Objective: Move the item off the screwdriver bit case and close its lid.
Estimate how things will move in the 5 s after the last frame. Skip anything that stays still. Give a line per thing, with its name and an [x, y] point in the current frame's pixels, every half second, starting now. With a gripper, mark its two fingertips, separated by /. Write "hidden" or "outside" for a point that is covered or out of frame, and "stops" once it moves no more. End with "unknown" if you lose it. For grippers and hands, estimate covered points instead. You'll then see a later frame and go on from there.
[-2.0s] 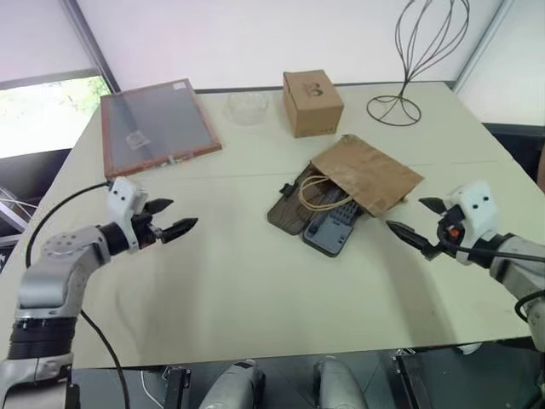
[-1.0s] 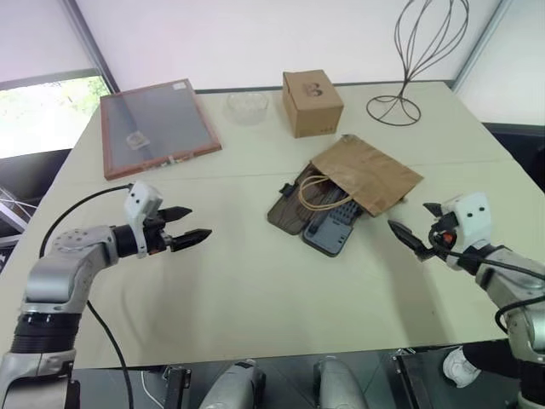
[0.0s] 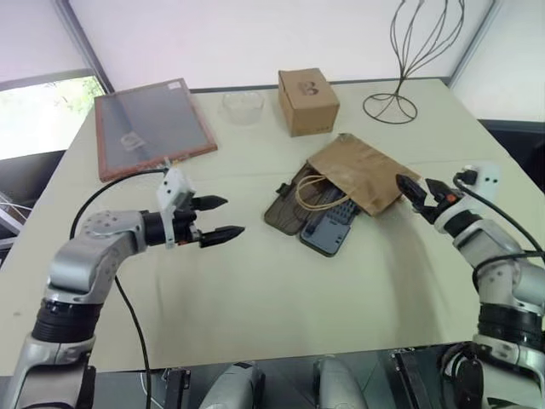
brown paper bag: [360, 174] [358, 172] [356, 170] [434, 168] [452, 186] [448, 189] [456, 192] [465, 195] [464, 195] [462, 194] [467, 196]
screwdriver bit case: [317, 207] [315, 207] [314, 208] [313, 208] [313, 208] [311, 207] [318, 207] [326, 206] [325, 207] [320, 212] [295, 251]
left gripper: [228, 200]/[245, 228] [229, 200]/[247, 228] [231, 198]/[250, 226] [234, 202]/[252, 230] [238, 206]/[256, 233] [232, 194]/[252, 218] [243, 191]/[264, 211] [260, 195]/[280, 213] [273, 190]/[289, 204] [279, 196]/[280, 199] [267, 209]/[267, 211]
right gripper: [425, 178]/[396, 175] [413, 179]/[394, 174] [395, 174]/[388, 170] [467, 176]/[464, 172] [501, 192]/[472, 179] outside [466, 183]/[432, 203] [384, 197]/[358, 228] [376, 200]/[350, 230] [388, 214]/[362, 242] [384, 228]/[367, 266]

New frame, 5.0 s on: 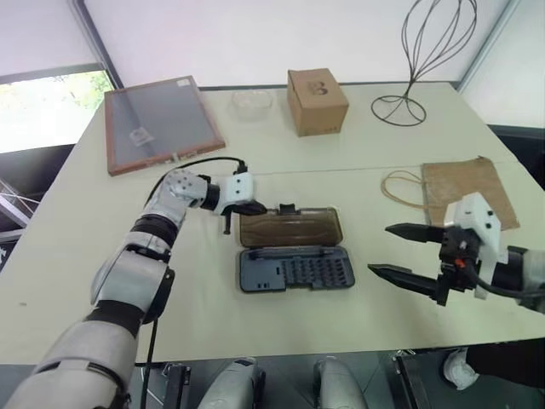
brown paper bag: [467, 196] [467, 196] [465, 196] [466, 196] [450, 192] [455, 192] [454, 193] [451, 194] [447, 194] [451, 193] [453, 193]
screwdriver bit case: [295, 251] [295, 264] [292, 263] [291, 265] [284, 266] [286, 266] [286, 266] [283, 265] [281, 265] [283, 260] [281, 254]
left gripper: [267, 209]/[267, 211] [272, 219]/[272, 222] [269, 218]/[268, 221] [266, 196]/[267, 231] [249, 234]/[256, 246] [248, 276]/[249, 281] [247, 284]/[246, 288] [248, 284]/[247, 287] [249, 284]/[248, 286] [249, 283]/[248, 286] [250, 273]/[250, 276]
right gripper: [384, 228]/[367, 266] [374, 231]/[357, 268] [372, 228]/[355, 263] [371, 223]/[353, 257] [377, 166]/[350, 191] [350, 168]/[329, 192] [335, 181]/[319, 203] [325, 192]/[313, 213] [315, 204]/[308, 223] [314, 210]/[313, 214] [320, 207]/[322, 211]

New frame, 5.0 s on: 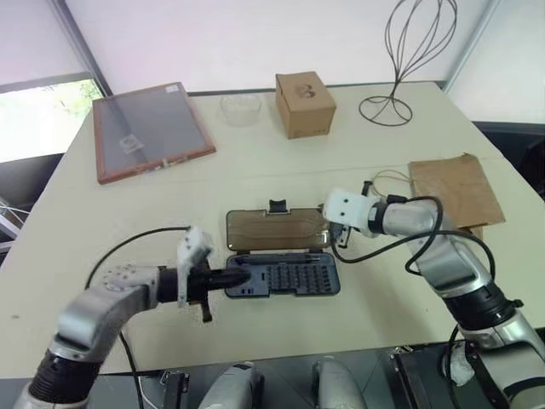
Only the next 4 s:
brown paper bag: [453, 193] [456, 194] [450, 192] [456, 193] [467, 197] [466, 197] [462, 195] [454, 195] [468, 204]
screwdriver bit case: [281, 254] [282, 255] [278, 252] [284, 263] [290, 270] [290, 270] [289, 267] [285, 270] [296, 269]
left gripper: [250, 273]/[250, 276] [201, 199]/[200, 202] [234, 222]/[234, 226] [252, 253]/[251, 256] [270, 227]/[269, 229] [283, 208]/[282, 210] [284, 243]/[282, 245] [282, 248]/[279, 251] [297, 244]/[295, 246]
right gripper: [320, 207]/[322, 211] [318, 205]/[319, 210] [318, 199]/[324, 233] [352, 201]/[345, 242] [341, 229]/[339, 279] [277, 307]/[275, 313] [285, 290]/[284, 294] [281, 289]/[279, 293] [290, 290]/[289, 294]

